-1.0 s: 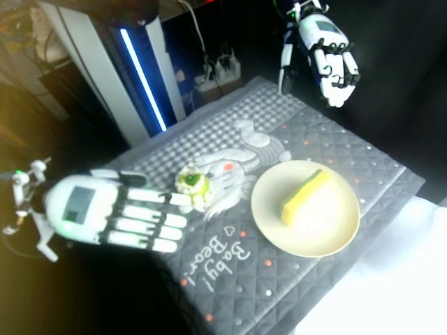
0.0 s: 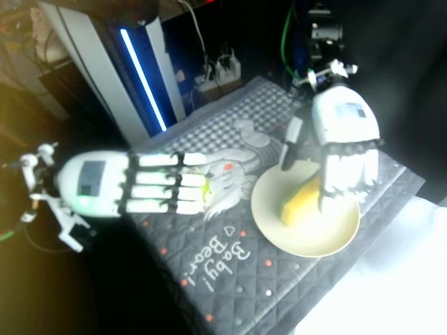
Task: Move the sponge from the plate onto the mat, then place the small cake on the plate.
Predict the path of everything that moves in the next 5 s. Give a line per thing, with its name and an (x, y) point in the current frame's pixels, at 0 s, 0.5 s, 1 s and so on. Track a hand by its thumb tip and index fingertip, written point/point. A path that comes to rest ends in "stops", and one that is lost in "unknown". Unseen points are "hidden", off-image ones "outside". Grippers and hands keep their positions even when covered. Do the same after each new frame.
yellow sponge: (307, 198) (308, 171) (293, 127) (276, 119) (271, 125) stops
small green and white cake: (193, 186) (193, 186) (193, 186) (193, 186) (193, 186) (193, 186) hidden hidden hidden hidden (284, 212)
left robot hand: (159, 159)/(205, 158) (161, 164)/(206, 168) (163, 162)/(209, 170) (168, 155)/(214, 164) (180, 157)/(224, 163) (190, 174)/(226, 178) (207, 172)/(233, 168) (287, 174)/(312, 165) (298, 184)/(342, 187) (288, 174)/(335, 182) (227, 161)/(286, 163)
right robot hand: (285, 168)/(325, 211) (293, 157)/(318, 180) (283, 116)/(294, 130) (263, 106)/(282, 128) (255, 109)/(290, 133) (264, 100)/(304, 116) (265, 101)/(305, 117) (266, 102)/(303, 118) (263, 104)/(296, 120) (265, 103)/(300, 119) (273, 88)/(313, 100)

